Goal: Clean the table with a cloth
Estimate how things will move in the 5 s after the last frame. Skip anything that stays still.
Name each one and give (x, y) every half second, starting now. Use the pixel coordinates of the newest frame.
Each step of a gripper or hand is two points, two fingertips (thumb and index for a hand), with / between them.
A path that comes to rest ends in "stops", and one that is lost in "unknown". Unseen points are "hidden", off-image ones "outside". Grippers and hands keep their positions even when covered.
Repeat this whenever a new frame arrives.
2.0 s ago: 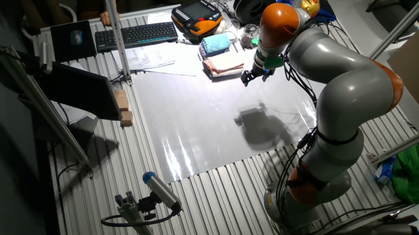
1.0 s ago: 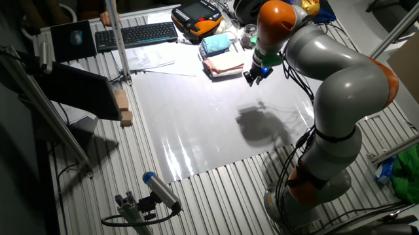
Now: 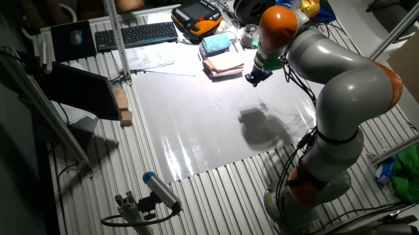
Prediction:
folded peach and cream cloth: (223, 65) (223, 65) (229, 72) (232, 77) stops
folded dark gray cloth: (222, 68) (222, 68) (228, 75) (231, 79) stops
human hand: (141, 4)/(143, 8) (200, 67)/(211, 59) (213, 76)/(223, 77) (208, 75)/(217, 75) (179, 55)/(185, 53) (135, 23)/(140, 23) (126, 19)/(132, 20) stops
gripper: (253, 86)/(253, 86) (255, 89)/(255, 89) (253, 89)/(253, 89) (251, 87)/(251, 87) (249, 87)/(249, 87) (245, 83)/(245, 83) (241, 77)/(241, 77) stops

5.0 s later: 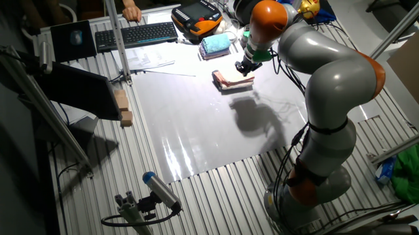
gripper: (244, 76)/(244, 76) (244, 75)/(244, 75) (245, 73)/(245, 73) (241, 70)/(241, 70) (239, 69)/(239, 69) stops

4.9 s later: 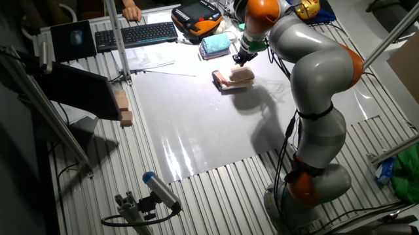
gripper: (241, 66)/(241, 66) (237, 69)/(237, 69) (233, 69)/(235, 69) (230, 71)/(238, 70) (228, 72)/(242, 70) (228, 74)/(243, 70) (228, 75)/(243, 71) (227, 75)/(242, 71) (227, 76)/(242, 72) (227, 77)/(241, 73) (226, 79)/(241, 76)

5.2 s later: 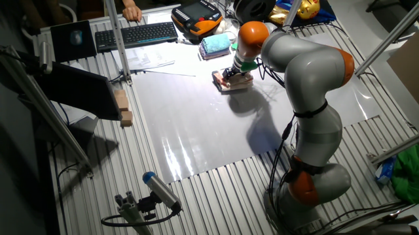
gripper: (226, 79)/(241, 76) (227, 80)/(239, 77) (227, 80)/(239, 77) (229, 79)/(237, 77) (231, 79)/(237, 78) (232, 79)/(235, 78) (233, 77)/(236, 76) (234, 74)/(237, 73) (234, 72)/(237, 71) (233, 69)/(236, 68) (231, 69)/(234, 68)

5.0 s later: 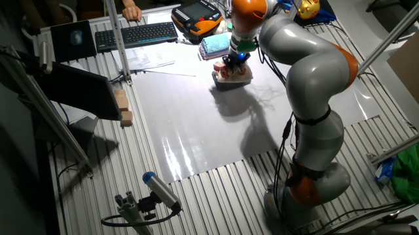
folded peach and cream cloth: (232, 72) (230, 73) (230, 74) (230, 74) (229, 75) (226, 80) (223, 84) (223, 85) (223, 86) (223, 87) (222, 89)
gripper: (231, 69)/(234, 68) (229, 71)/(232, 70) (228, 72)/(231, 71) (228, 72)/(231, 71) (228, 72)/(231, 71) (224, 77)/(228, 76) (221, 83)/(225, 83) (221, 84)/(225, 83) (221, 84)/(225, 83) (222, 84)/(225, 83) (220, 87)/(224, 86)

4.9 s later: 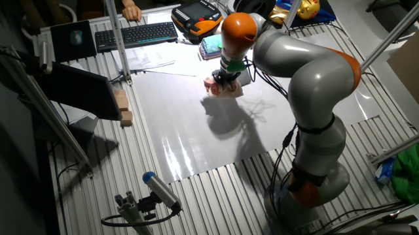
folded peach and cream cloth: (223, 87) (218, 95) (216, 99) (218, 101) (220, 104) (223, 108) (222, 110) (221, 111) (219, 110) (216, 108) (211, 106)
gripper: (222, 85)/(225, 84) (217, 91)/(221, 90) (214, 96)/(218, 95) (216, 98)/(219, 97) (218, 100)/(221, 99) (221, 103)/(224, 102) (221, 107)/(225, 106) (220, 108)/(223, 107) (217, 106)/(221, 106) (215, 105)/(219, 104) (211, 104)/(215, 103)

